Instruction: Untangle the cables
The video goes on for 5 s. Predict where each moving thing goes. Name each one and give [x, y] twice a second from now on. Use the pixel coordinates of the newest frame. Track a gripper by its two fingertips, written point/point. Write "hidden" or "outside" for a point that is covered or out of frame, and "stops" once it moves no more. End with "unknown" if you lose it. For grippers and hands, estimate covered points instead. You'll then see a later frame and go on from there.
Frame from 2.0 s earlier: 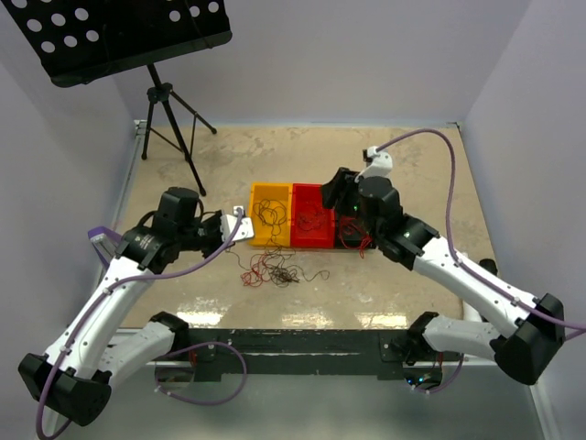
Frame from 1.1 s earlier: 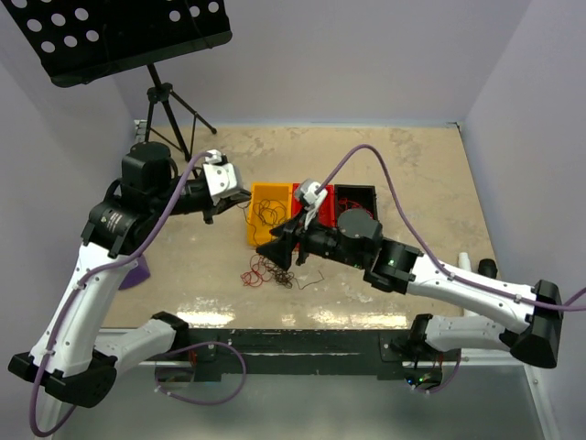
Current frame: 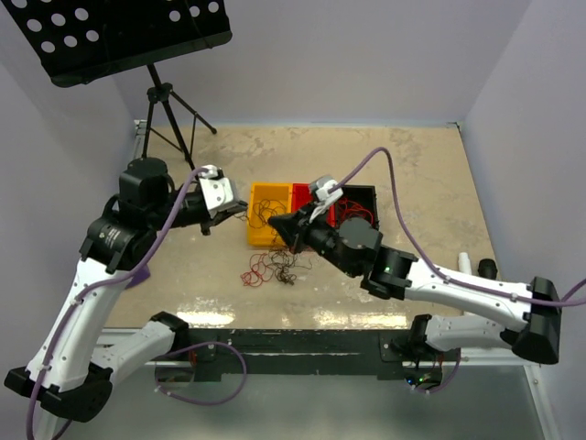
thin black cable: [275, 245] [266, 204] [256, 182] [248, 171] [265, 142] [314, 96] [290, 151] [280, 167] [280, 154] [284, 159] [277, 139]
dark brown cable: [283, 269] [299, 265] [298, 263] [289, 273] [286, 286] [286, 285] [285, 304] [283, 311] stops
thin black cable: [280, 262] [292, 260] [285, 261] [272, 276] [273, 282] [274, 280] [277, 292] [276, 307] stops
robot's left gripper: [247, 205]/[248, 206] [252, 226]/[259, 260] [270, 239]/[274, 267] [274, 257]/[274, 273] [272, 277]/[272, 277] [272, 278]/[272, 278] [269, 265]/[269, 268] [263, 267]/[263, 268] [262, 263]/[262, 264] stops
robot's right gripper: [270, 219]/[270, 219] [286, 176]/[286, 176] [277, 169]/[277, 169] [276, 149]/[276, 149] [303, 115]/[303, 115] [389, 65]/[389, 65] [290, 158]/[290, 158] [302, 153]/[302, 153] [306, 151]/[306, 151] [305, 160]/[305, 160] [301, 137]/[301, 137]

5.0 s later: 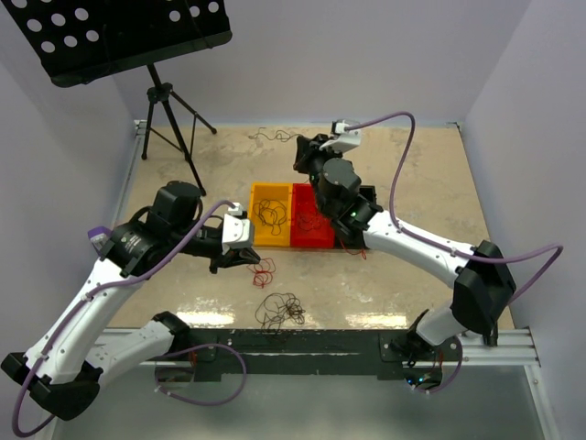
thin black cable: [277, 137] [288, 155] [296, 169] [298, 176] [293, 181] [301, 208] [311, 215] stops
robot's right gripper: [301, 137]/[301, 137] [308, 165]/[308, 165] [326, 175]/[326, 175] [319, 175]/[319, 175] [300, 170]/[300, 170] [315, 194]/[315, 194] [332, 201]/[332, 201] [325, 203]/[325, 203] [309, 202]/[309, 202] [303, 193]/[315, 196] [303, 175]/[320, 180]

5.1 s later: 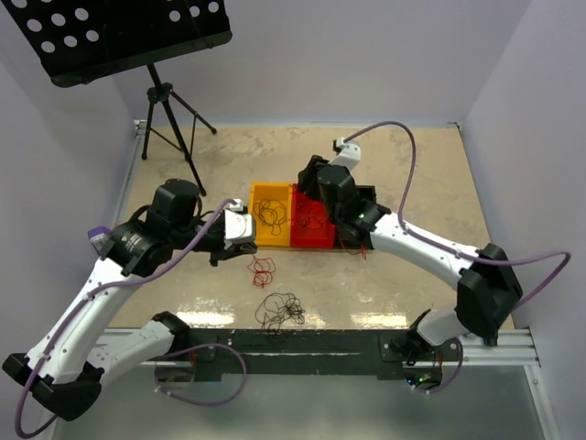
red cable: [262, 272] [260, 272] hidden [277, 247] [328, 180] [355, 200] [352, 211] stops
robot's left gripper: [257, 247]/[257, 249] [230, 227]/[232, 231] [228, 227]/[230, 233] [227, 229]/[229, 234] [229, 227]/[232, 238] [243, 238]/[246, 251] [254, 256]/[255, 273] [257, 254]/[257, 270] [252, 253]/[252, 270] [254, 253]/[254, 271] [259, 249]/[260, 263]
robot's right gripper: [299, 175]/[316, 178] [255, 264]/[274, 257] [246, 273]/[261, 266] [253, 249]/[253, 249] [319, 179]/[319, 179] [360, 184]/[360, 184] [346, 180]/[365, 184] [283, 299]/[301, 292] [292, 314]/[304, 312] [290, 316]/[301, 314] [294, 296]/[294, 296]

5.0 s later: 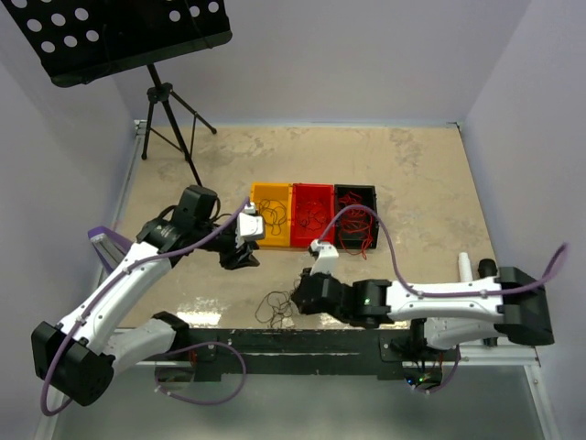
dark brown cable: [281, 306] [291, 257] [275, 227] [270, 210] [273, 196] [280, 182] [289, 168] [288, 173] [263, 176] [273, 167] [365, 127]
thin black cable: [274, 310] [296, 266] [282, 268] [282, 265] [284, 268] [284, 266] [284, 261] [306, 264] [280, 267] [271, 272] [247, 271]
robot's left gripper: [259, 249]/[260, 263] [267, 255]/[266, 273] [269, 253]/[269, 270] [268, 253]/[269, 266] [268, 251]/[270, 271] [274, 264]/[274, 264] [269, 258]/[269, 260] [272, 246]/[268, 280] [278, 247]/[273, 279] [272, 253]/[272, 253] [251, 256]/[251, 256]
robot's right gripper: [294, 296]/[294, 296] [287, 251]/[287, 251] [273, 223]/[273, 223] [268, 206]/[268, 206] [269, 191]/[269, 191] [266, 183]/[266, 183] [291, 160]/[291, 160] [289, 164]/[289, 164] [260, 166]/[260, 166] [274, 150]/[274, 150] [377, 105]/[377, 105]

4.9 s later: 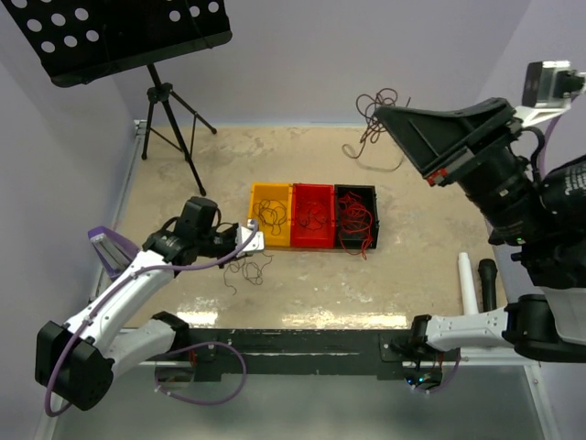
dark brown cable: [376, 124] [296, 150] [261, 176] [263, 204] [269, 211] [270, 214] stops
thin black cable: [247, 270] [246, 275] [237, 287] [240, 278] [247, 259] [254, 248] [274, 231] [309, 207] [314, 198] [312, 216] [312, 217]
robot's left gripper: [253, 253]/[253, 253] [248, 246]/[248, 246] [239, 265]/[239, 265] [238, 259]/[238, 259] [247, 232]/[247, 232] [252, 220]/[252, 220] [279, 195]/[279, 195] [314, 191]/[314, 191] [312, 179]/[312, 179] [304, 184]/[318, 198] [278, 154]/[299, 178]
robot's right gripper: [371, 106]/[371, 106] [258, 145]/[258, 145] [248, 163]/[248, 163] [253, 180]/[253, 180] [263, 198]/[264, 198] [264, 196]/[281, 196] [326, 147]/[348, 153] [344, 157]/[366, 166] [345, 163]/[368, 171] [347, 162]/[369, 170] [335, 160]/[366, 169]

